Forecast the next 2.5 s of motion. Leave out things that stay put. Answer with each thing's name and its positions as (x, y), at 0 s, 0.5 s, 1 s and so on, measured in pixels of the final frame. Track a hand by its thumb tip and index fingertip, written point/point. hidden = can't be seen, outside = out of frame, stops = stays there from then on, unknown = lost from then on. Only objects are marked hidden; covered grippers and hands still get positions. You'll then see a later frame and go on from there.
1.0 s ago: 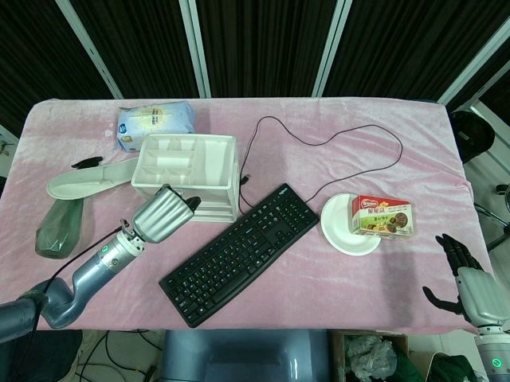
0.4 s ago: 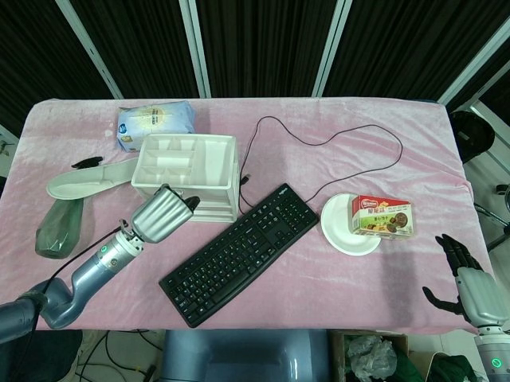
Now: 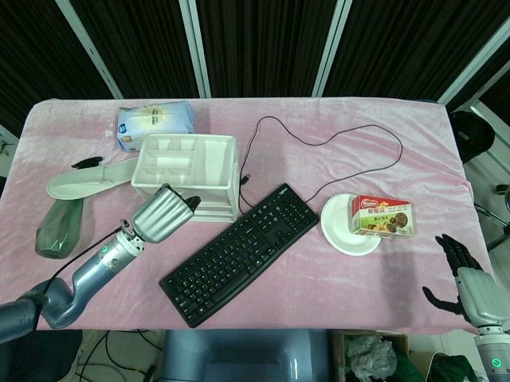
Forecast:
left robot hand: (180, 215)/(196, 201) (181, 215)/(197, 200) (179, 212)/(195, 196) (176, 208)/(193, 191) (171, 209)/(190, 190) (145, 223)/(169, 195)

